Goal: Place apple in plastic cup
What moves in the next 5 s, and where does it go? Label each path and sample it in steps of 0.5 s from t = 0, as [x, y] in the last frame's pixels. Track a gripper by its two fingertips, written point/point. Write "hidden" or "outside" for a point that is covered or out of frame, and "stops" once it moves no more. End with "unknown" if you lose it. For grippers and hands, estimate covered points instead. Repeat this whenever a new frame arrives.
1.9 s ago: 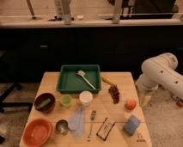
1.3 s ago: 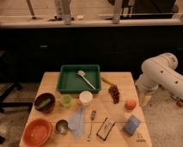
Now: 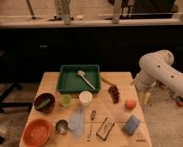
robot's right gripper: [141, 105]/[131, 86] [142, 100]/[124, 87] [143, 98]/[122, 90] [143, 98]/[122, 91] [144, 99]/[123, 94] [146, 100]/[125, 94] [148, 103]/[127, 98] [148, 105]/[127, 102] [148, 105]/[127, 102] [144, 106]/[124, 104] [142, 107]/[123, 106]

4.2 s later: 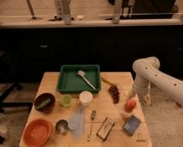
robot's right gripper: [147, 105]/[126, 102] [142, 107]/[123, 105] [141, 108]/[123, 107] [138, 108]/[121, 108] [136, 107]/[119, 108] [136, 107]/[119, 107] [134, 108]/[121, 108] [128, 108]/[127, 108] [128, 108]/[127, 108] [129, 108]/[128, 108] [129, 104]/[128, 104]

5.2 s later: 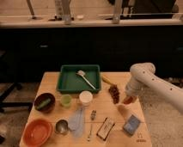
red apple: [129, 100] [120, 99] [115, 98] [112, 97] [112, 97] [112, 96] [99, 93] [90, 92] [84, 92] [82, 93] [80, 93]
robot's right gripper: [127, 103]/[126, 103] [118, 101]/[117, 102] [112, 100]/[111, 101] [110, 100]/[109, 101] [111, 101]/[110, 101] [111, 99]/[110, 100] [97, 96]/[96, 97] [90, 95]/[89, 95] [82, 95]/[81, 96] [80, 96]/[79, 96] [81, 97]/[80, 98]

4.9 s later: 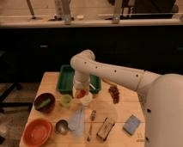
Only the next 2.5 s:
red apple: [81, 93] [74, 94] [67, 95] [65, 99] [62, 101] [62, 99]
robot's right gripper: [81, 97]/[80, 97] [74, 97]/[73, 97] [67, 98]/[65, 99] [65, 102]/[63, 103] [62, 104]/[61, 104] [62, 102]/[61, 102]

